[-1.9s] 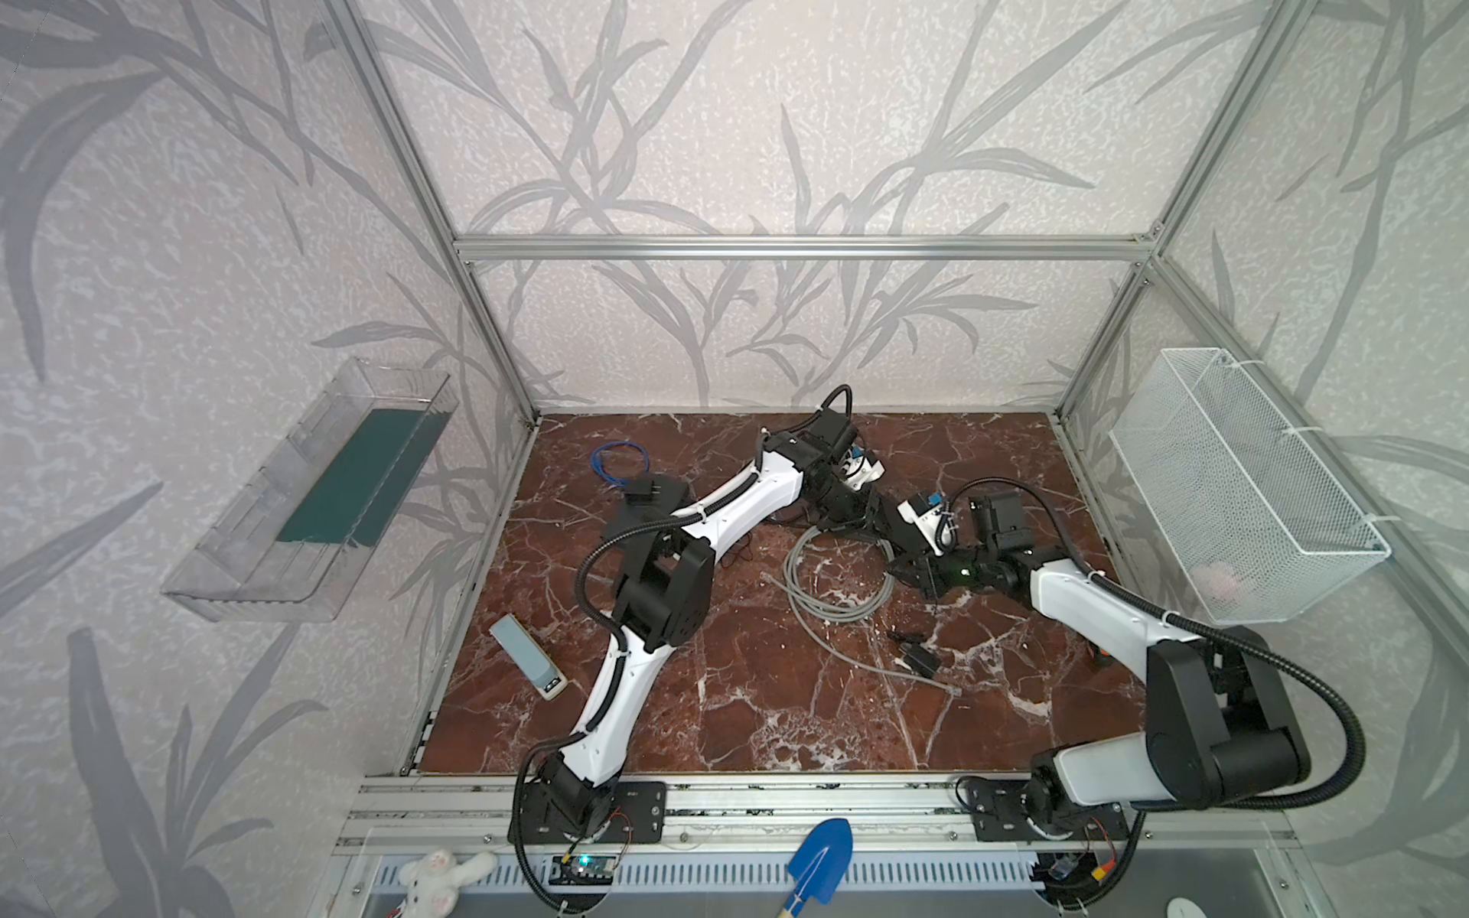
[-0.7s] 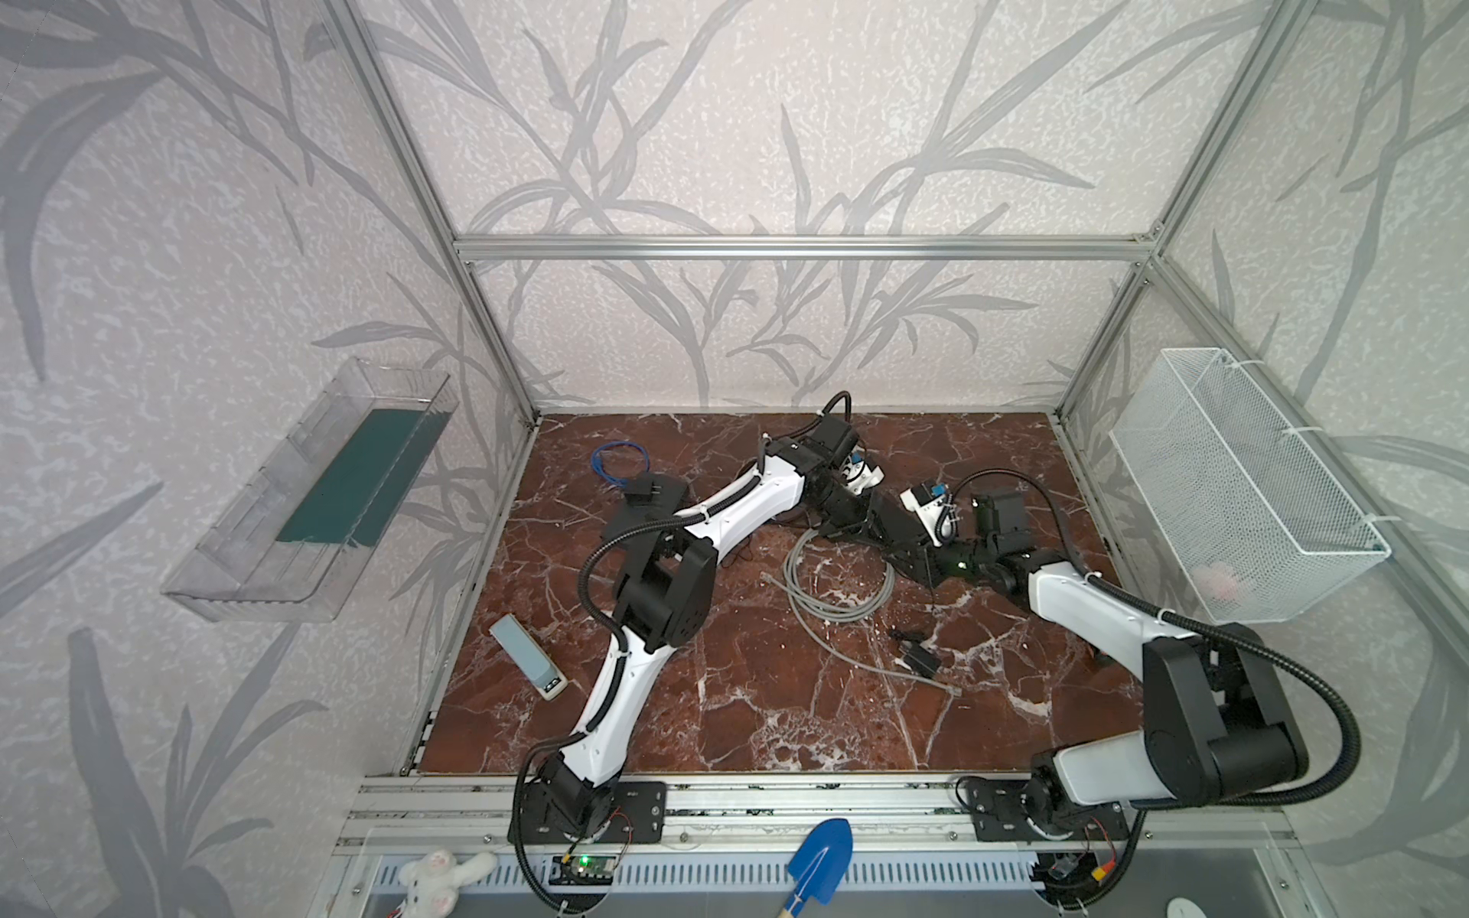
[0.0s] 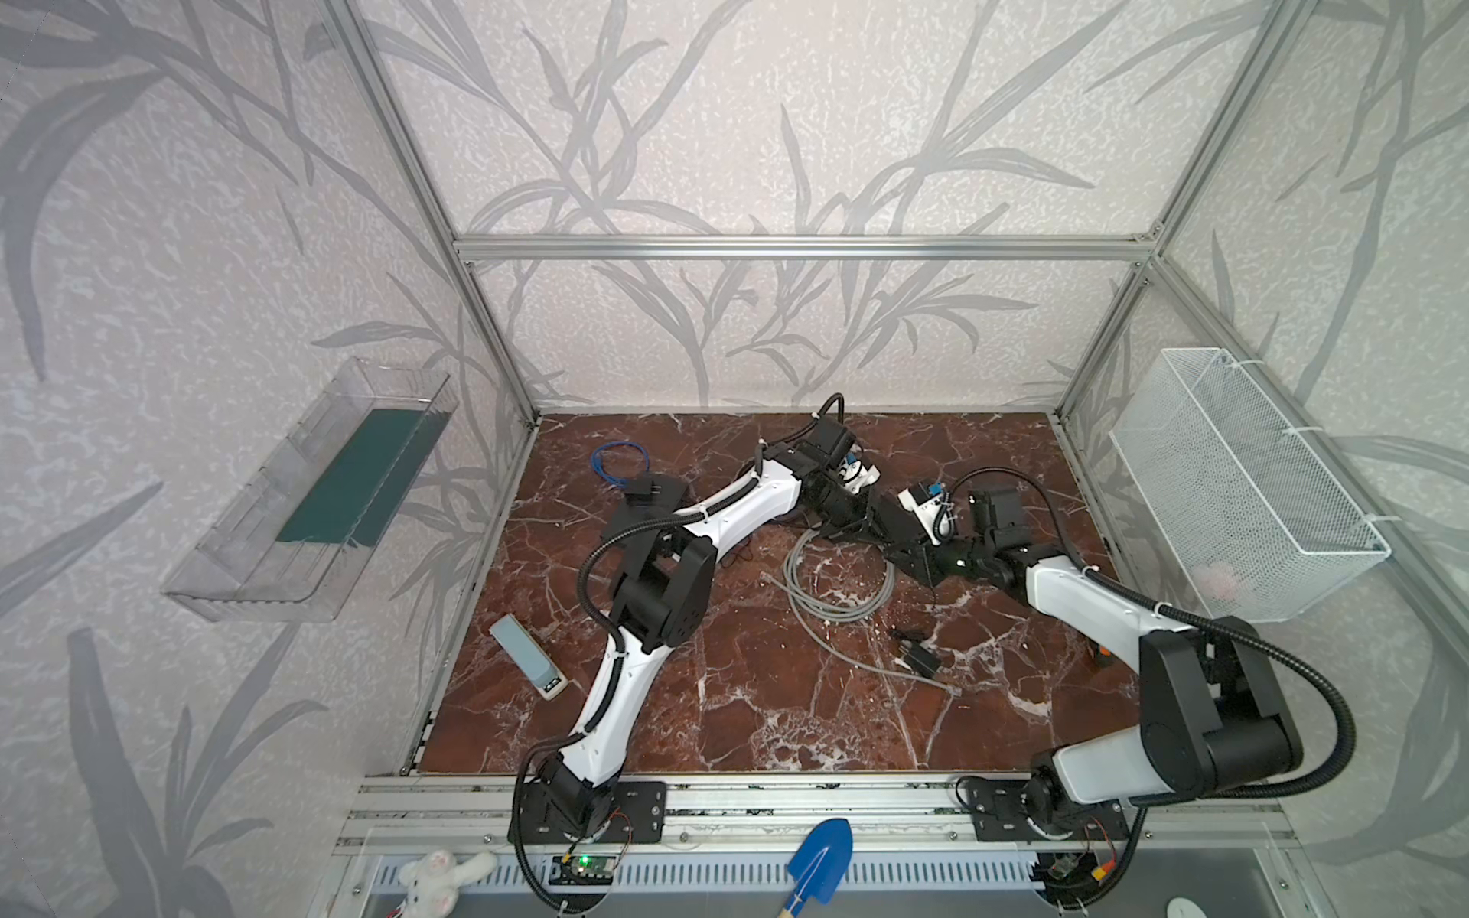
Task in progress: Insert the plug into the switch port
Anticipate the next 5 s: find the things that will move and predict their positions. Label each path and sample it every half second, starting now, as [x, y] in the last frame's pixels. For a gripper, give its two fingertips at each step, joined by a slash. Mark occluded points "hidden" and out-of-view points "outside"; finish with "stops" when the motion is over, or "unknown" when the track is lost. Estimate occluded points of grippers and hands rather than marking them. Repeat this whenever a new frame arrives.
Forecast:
robot's left gripper: [891, 540]/[893, 540] [891, 535]/[892, 534] [857, 512]/[871, 510] [848, 490]/[866, 492] [856, 502]/[874, 504] stops
robot's right gripper: [883, 555]/[887, 552] [885, 551]/[887, 550] [907, 545]/[907, 544] [942, 577]/[943, 577] [939, 574]/[939, 573] [933, 568]/[934, 567] [936, 563]/[936, 562] [933, 561]/[933, 561] stops

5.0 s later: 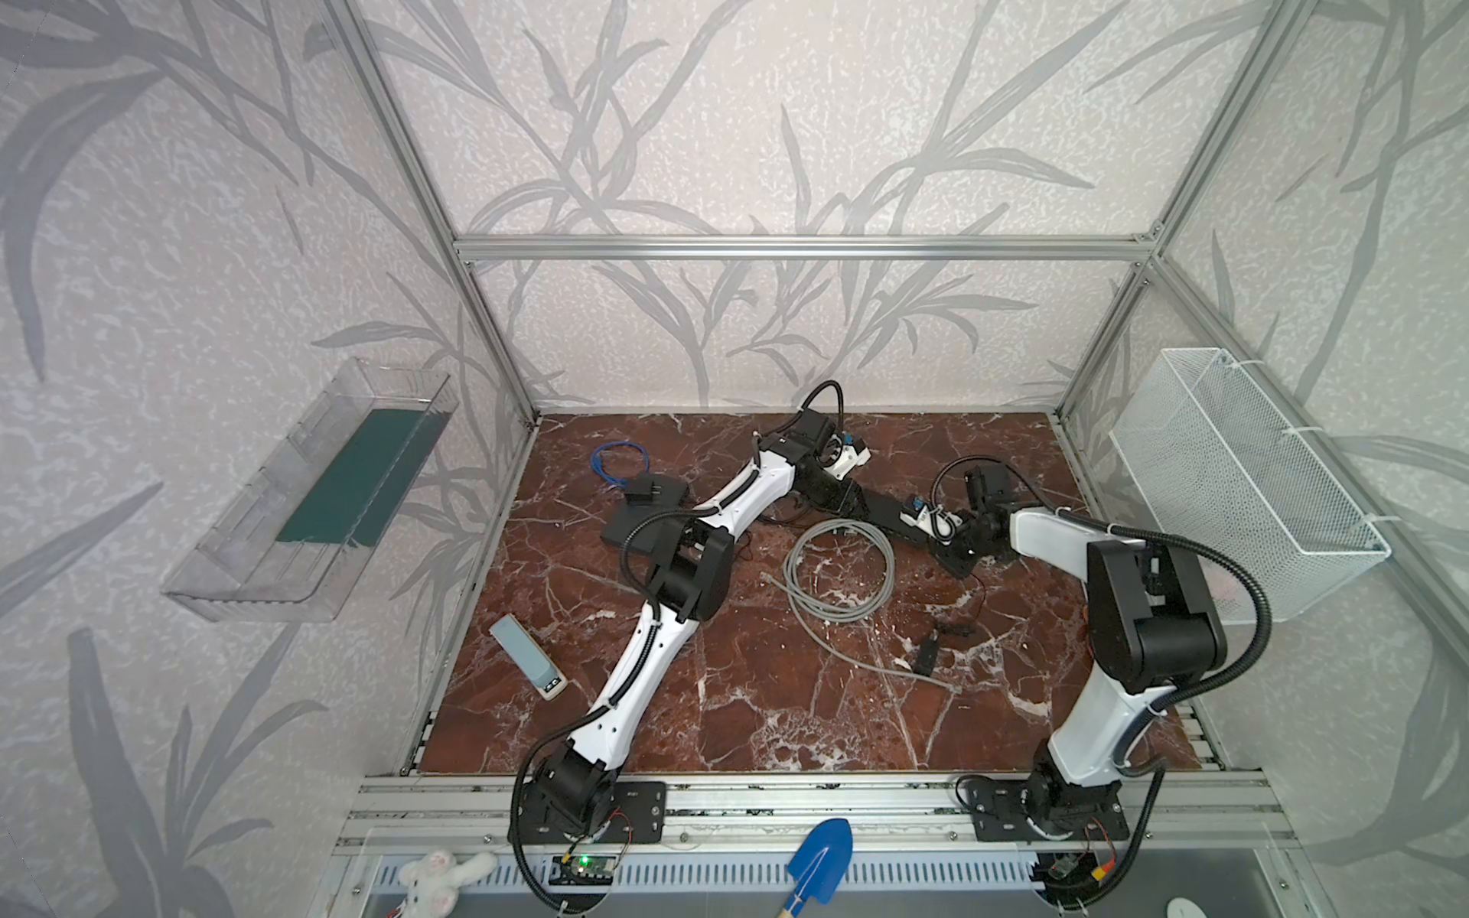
coiled grey ethernet cable: [842, 581] [842, 581] [842, 581] [842, 582] [808, 600] [773, 617] [755, 631] [731, 647] [712, 652] stops
robot's left gripper: [859, 511]/[872, 515] [846, 508]/[861, 512] [825, 529]/[843, 538] [839, 600]/[856, 616] [839, 615]/[844, 622] [787, 648]/[790, 652] [798, 656]/[801, 660] [764, 642]/[768, 644] [742, 646]/[759, 651] [795, 553]/[817, 553] [843, 539]/[858, 532]
robot's right gripper: [928, 553]/[929, 553] [927, 554]/[927, 554] [949, 540]/[949, 539] [960, 535]/[961, 535] [958, 531]/[958, 530] [936, 528]/[937, 528] [938, 520]/[939, 520] [940, 520]/[941, 520] [929, 521]/[929, 520] [881, 536]/[881, 535] [860, 558]/[860, 557]

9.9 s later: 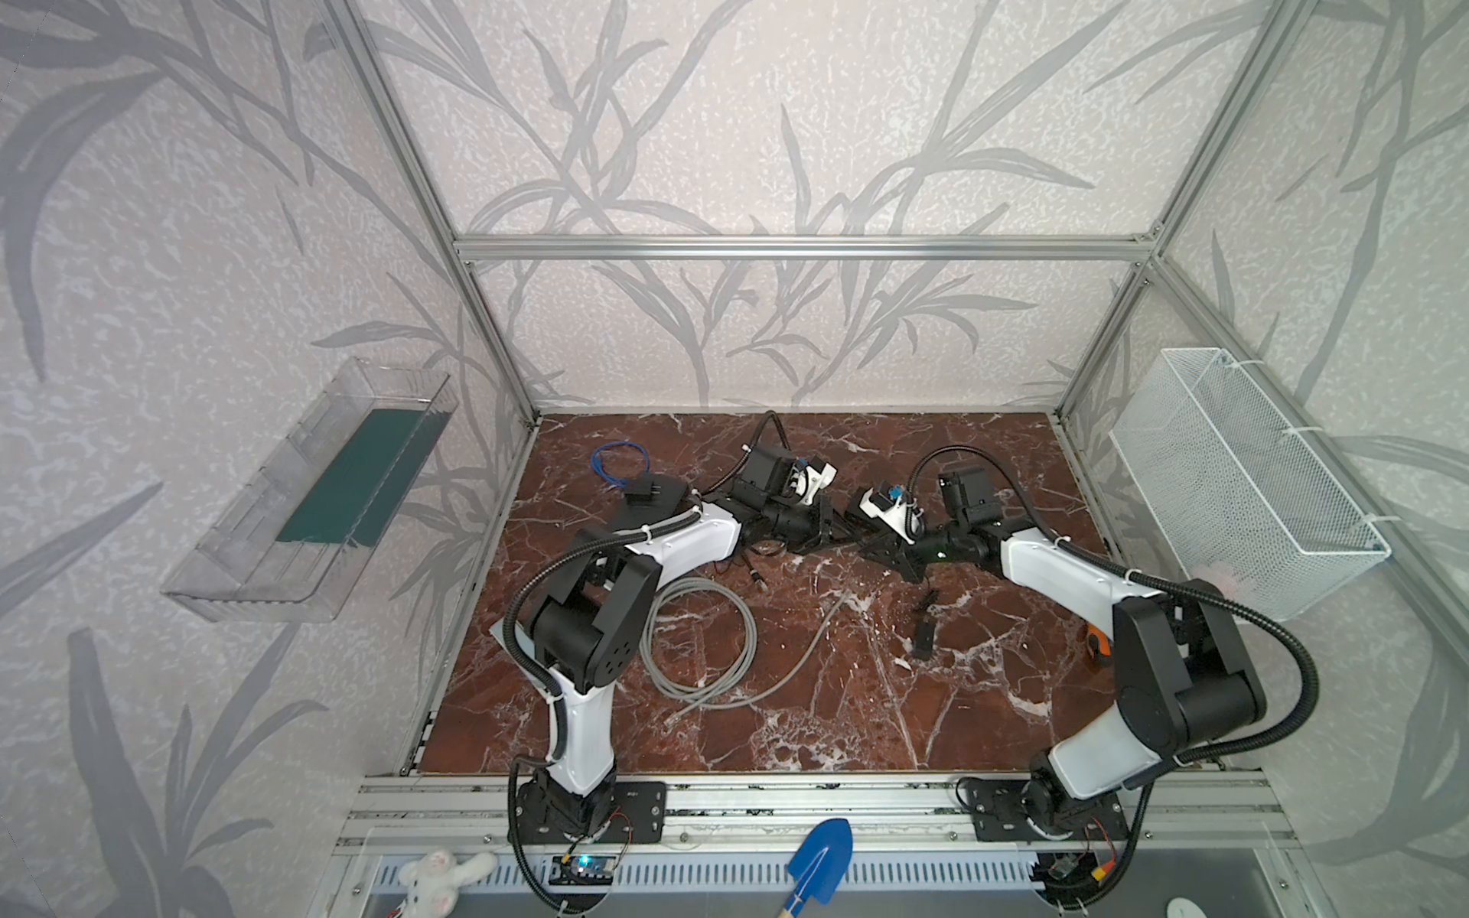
black network switch: [884, 516] [884, 516] [884, 516] [884, 516] [881, 520] [877, 535] [876, 551] stops
robot's left gripper: [860, 539]/[861, 538] [860, 537]/[861, 537] [847, 515]/[860, 513] [840, 510]/[854, 509] [846, 500]/[862, 499] [847, 505]/[860, 506] [832, 545]/[844, 546] [838, 501]/[858, 505] [836, 532]/[858, 538] stops
robot's right gripper: [860, 553]/[862, 549] [861, 549]/[862, 547] [890, 539]/[891, 537] [921, 505]/[923, 505] [913, 519]/[914, 518] [902, 530]/[903, 529] [902, 543]/[903, 543] [930, 569]/[931, 568] [922, 591]/[923, 589] stops

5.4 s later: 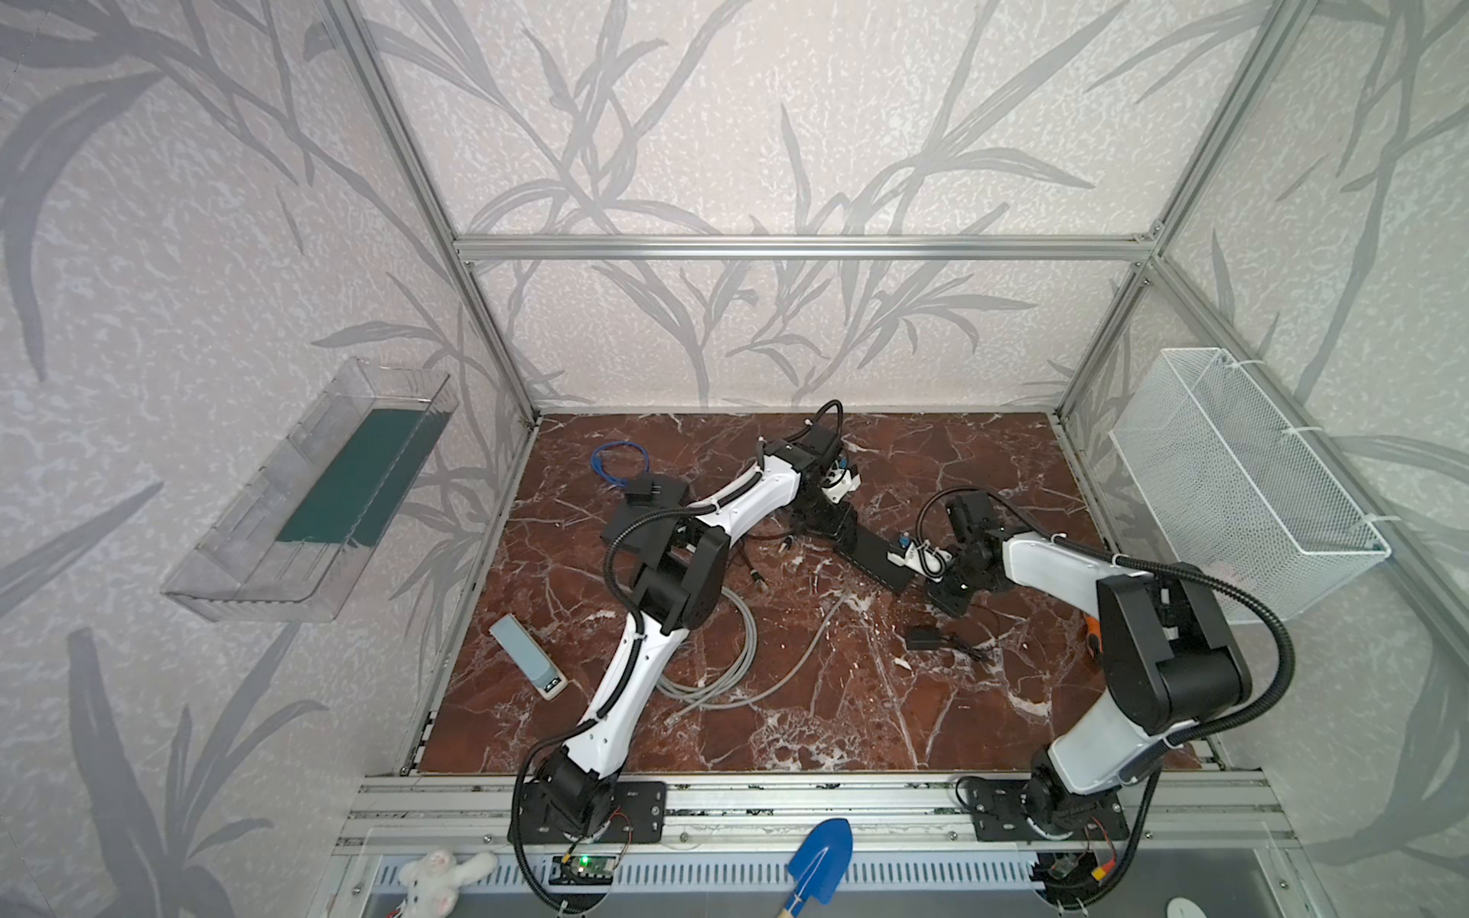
black network switch: [879, 558] [879, 558] [856, 549] [851, 546] [850, 545] [850, 546] [856, 552] [880, 558] [893, 565] stops
robot's left gripper: [835, 539]/[858, 545] [835, 538]/[857, 544] [825, 533]/[844, 537] [819, 533]/[836, 538] [823, 537]/[838, 542] [822, 538]/[836, 543] [823, 539]/[836, 546] [840, 543]/[856, 548] [849, 542]/[868, 547] [844, 509]/[864, 513] [836, 517]/[856, 520]
robot's right gripper: [924, 596]/[925, 595] [919, 589]/[920, 587] [893, 583]/[894, 582] [884, 585]/[885, 584] [892, 574]/[893, 572] [889, 573]/[890, 572] [882, 585]/[883, 584] [902, 572]/[911, 564] [901, 563]/[938, 548] [901, 627]/[929, 601] [903, 643]/[916, 618]

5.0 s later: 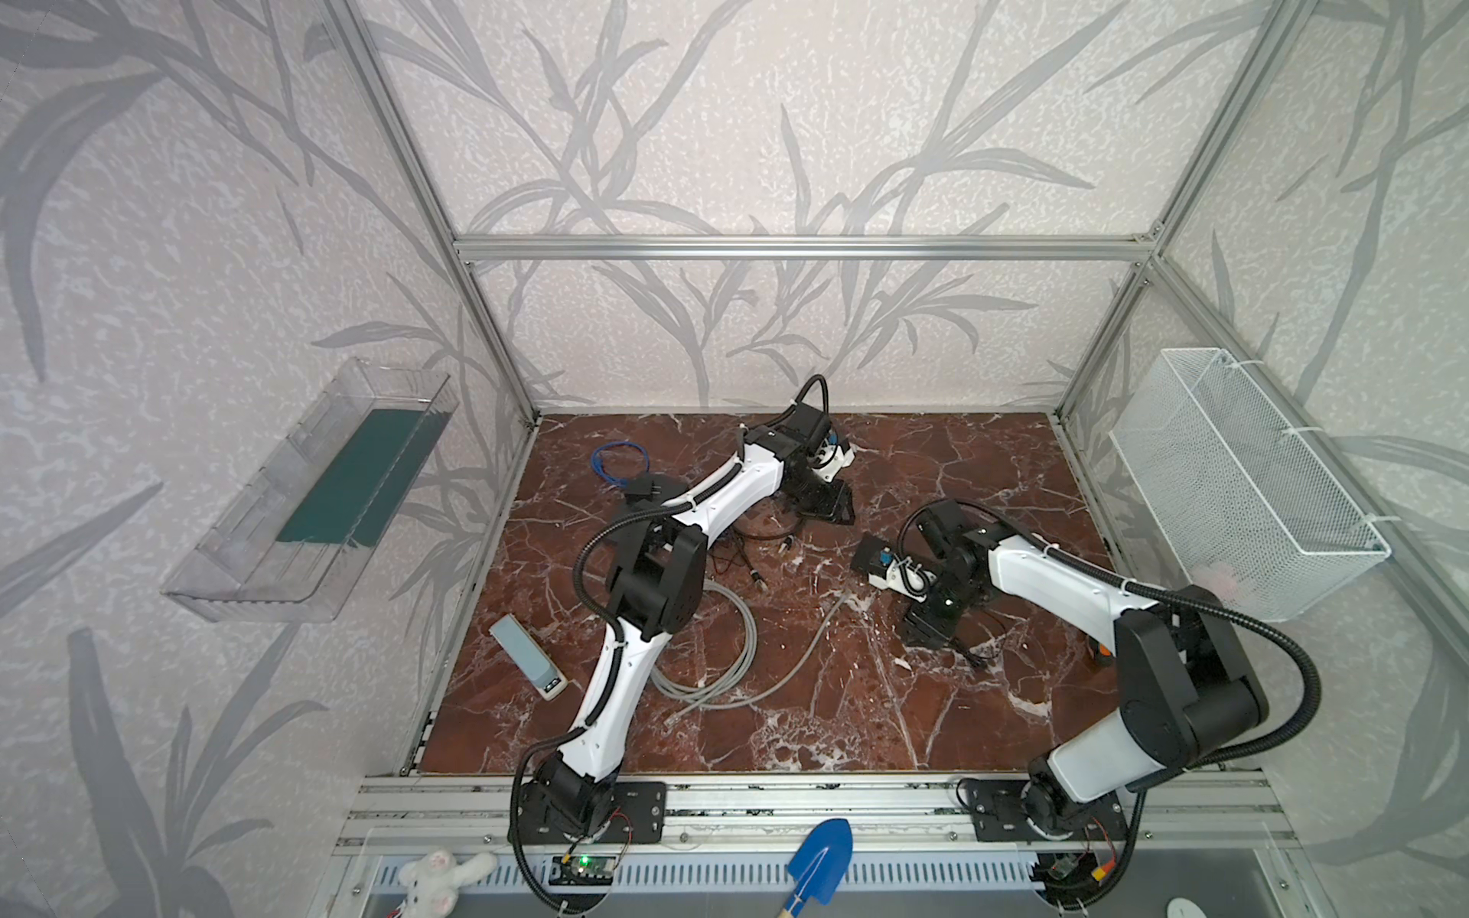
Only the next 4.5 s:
black power adapter with cord: [930, 638] [943, 597] [956, 544] [956, 523] [959, 518] [962, 523] [962, 523] [965, 526] [974, 536] [982, 544]
robot's left gripper: [836, 517]/[856, 520] [834, 516]/[853, 519] [833, 517]/[853, 520] [823, 510]/[844, 515] [754, 510]/[778, 518] [730, 560]/[737, 582] [817, 584]/[825, 605] [820, 598]/[832, 613] [835, 608]/[839, 612] [844, 594]/[845, 595]
robot's right gripper: [903, 643]/[916, 618] [913, 631]/[918, 620] [953, 523]/[964, 517] [939, 512]/[962, 503] [937, 480]/[970, 468] [905, 506]/[936, 494] [900, 549]/[929, 546] [915, 558]/[943, 557] [914, 566]/[937, 567] [886, 599]/[899, 606]

